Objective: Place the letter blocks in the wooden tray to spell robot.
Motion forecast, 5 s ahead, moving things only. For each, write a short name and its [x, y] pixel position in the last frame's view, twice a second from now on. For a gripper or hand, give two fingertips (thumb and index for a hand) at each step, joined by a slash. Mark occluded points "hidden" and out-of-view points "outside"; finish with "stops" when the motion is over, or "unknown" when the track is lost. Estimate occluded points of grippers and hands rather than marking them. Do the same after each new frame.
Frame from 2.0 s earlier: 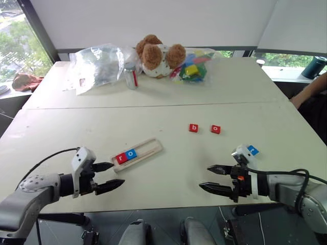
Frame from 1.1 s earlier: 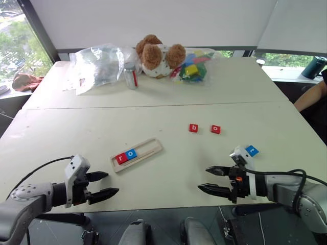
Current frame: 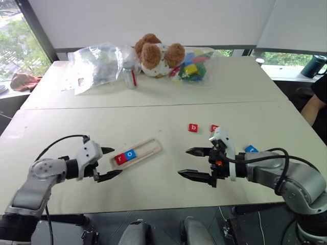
wooden tray: [136, 155] [136, 155] [143, 154] [171, 152] stops
red letter r block: [121, 158] [121, 158] [127, 157] [155, 150] stops
blue letter o block: [131, 154] [131, 154] [137, 153] [166, 150] stops
red letter b block: [193, 128] [193, 128] [197, 129] [193, 128] [193, 128] [193, 128] [195, 127] [207, 129] [217, 139] [218, 145] [220, 150]
left gripper: [115, 150]/[123, 170] [118, 150]/[125, 170] [125, 150]/[130, 167] [155, 143]/[155, 161] [143, 138]/[146, 158] [127, 131]/[133, 153] [131, 131]/[138, 154] [140, 137]/[145, 161] [138, 140]/[143, 164] [132, 145]/[136, 168] [125, 150]/[129, 173]
right gripper: [185, 152]/[177, 172] [187, 154]/[179, 174] [196, 152]/[186, 169] [222, 140]/[206, 152] [211, 132]/[193, 142] [197, 126]/[179, 132] [200, 125]/[185, 129] [212, 127]/[202, 131] [221, 135]/[213, 144] [222, 137]/[216, 151] [223, 140]/[219, 158]
human hand: [301, 117]/[308, 127] [298, 110]/[304, 119] [300, 109]/[308, 120] [295, 105]/[299, 112] [295, 106]/[301, 114] [295, 107]/[302, 117] [292, 106]/[299, 115] [292, 104]/[298, 113] [292, 103]/[298, 113] [293, 104]/[299, 113] [294, 105]/[300, 114]

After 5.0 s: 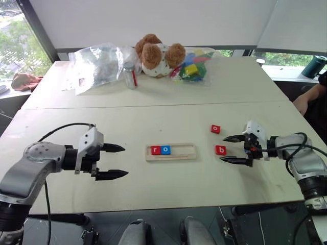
wooden tray: [171, 152] [171, 152] [171, 152] [171, 152] [171, 152] [171, 151] [170, 146] stops
blue letter o block: [166, 150] [166, 150] [166, 150] [164, 150] [163, 150] [161, 149] [160, 145] stops
red letter b block: [220, 150] [204, 149] [184, 147] [178, 148] [173, 150] [171, 149] [170, 145] stops
left gripper: [125, 150]/[129, 173] [124, 148]/[128, 171] [122, 147]/[127, 169] [124, 149]/[130, 172] [125, 150]/[132, 172] [126, 150]/[132, 172] [126, 150]/[132, 171] [129, 145]/[135, 167] [131, 145]/[137, 166] [131, 146]/[137, 167] [143, 138]/[148, 161]
right gripper: [223, 140]/[219, 158] [205, 141]/[204, 157] [184, 141]/[184, 153] [178, 143]/[179, 153] [173, 143]/[173, 155] [170, 142]/[171, 155] [169, 137]/[171, 157] [178, 123]/[177, 144] [177, 124]/[174, 144] [189, 111]/[182, 130] [222, 125]/[206, 126]

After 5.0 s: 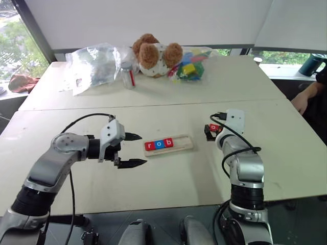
red letter o block: [214, 128] [212, 128] [215, 144] [216, 147] [210, 144] [201, 138] [192, 132] [182, 136] [180, 140] [178, 142] [177, 143]
left gripper: [143, 138]/[148, 161] [142, 139]/[147, 161] [141, 141]/[145, 162] [138, 140]/[143, 161] [135, 142]/[139, 164] [134, 143]/[137, 165] [132, 143]/[136, 166] [132, 145]/[136, 168] [132, 147]/[136, 170] [132, 148]/[137, 171] [133, 150]/[136, 173]
right gripper: [222, 125]/[206, 126] [217, 127]/[206, 128] [220, 143]/[209, 144] [220, 126]/[203, 132] [212, 124]/[201, 138] [202, 125]/[195, 137] [191, 125]/[190, 137] [180, 131]/[181, 142] [178, 134]/[180, 145] [176, 136]/[179, 147] [175, 136]/[178, 148]

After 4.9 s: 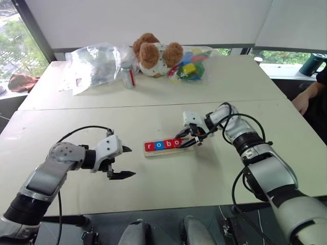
blue letter t block: hidden hidden [252, 151] [250, 149] [250, 149] [250, 146] [251, 145] [252, 144] [252, 144] hidden [255, 145]
left gripper: [132, 151]/[136, 173] [134, 149]/[138, 171] [140, 145]/[145, 169] [155, 140]/[158, 164] [158, 142]/[161, 166] [155, 146]/[159, 170] [155, 146]/[159, 170] [154, 147]/[159, 170] [154, 147]/[158, 170] [151, 145]/[155, 168] [150, 146]/[154, 169]
right gripper: [175, 137]/[178, 148] [174, 128]/[177, 147] [205, 105]/[197, 123] [249, 135]/[233, 137] [256, 148]/[241, 146] [254, 146]/[242, 144] [252, 151]/[240, 150] [254, 150]/[237, 152] [256, 139]/[240, 141] [236, 127]/[228, 130] [249, 125]/[234, 128]

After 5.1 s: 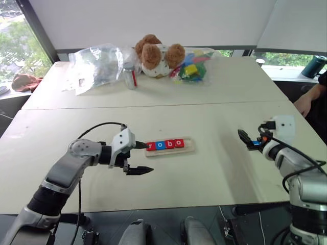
blue letter t block: [255, 145] [255, 145] [249, 142] [228, 143] [214, 148] [215, 149] [214, 148] [211, 137] [198, 135] [191, 140] [186, 143]
left gripper: [150, 146]/[154, 169] [152, 145]/[156, 168] [151, 145]/[156, 168] [150, 146]/[155, 169] [149, 146]/[153, 169] [146, 145]/[150, 167] [144, 143]/[145, 165] [137, 143]/[140, 165] [136, 146]/[139, 167] [137, 147]/[140, 169] [138, 148]/[142, 170]
right gripper: [259, 127]/[238, 130] [262, 139]/[241, 143] [253, 140]/[241, 143] [229, 139]/[224, 147] [213, 140]/[212, 154] [216, 136]/[213, 156] [215, 139]/[212, 157] [210, 132]/[208, 144] [196, 129]/[196, 140] [188, 134]/[189, 145] [183, 138]/[185, 148]

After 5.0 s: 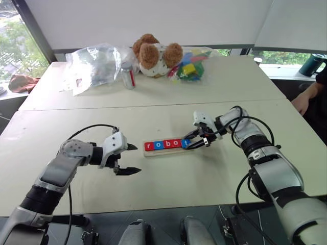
left gripper: [138, 149]/[142, 170] [139, 148]/[143, 169] [139, 148]/[144, 169] [141, 148]/[145, 169] [142, 148]/[146, 169] [137, 147]/[143, 168] [127, 145]/[134, 165] [122, 146]/[130, 165] [123, 145]/[131, 164] stops
right gripper: [183, 138]/[185, 149] [182, 137]/[184, 148] [180, 129]/[184, 149] [184, 127]/[187, 147] [186, 123]/[189, 143] [192, 119]/[192, 138] [204, 118]/[196, 134] [204, 120]/[194, 135] [200, 122]/[190, 138] [198, 122]/[189, 139] [196, 128]/[186, 145]

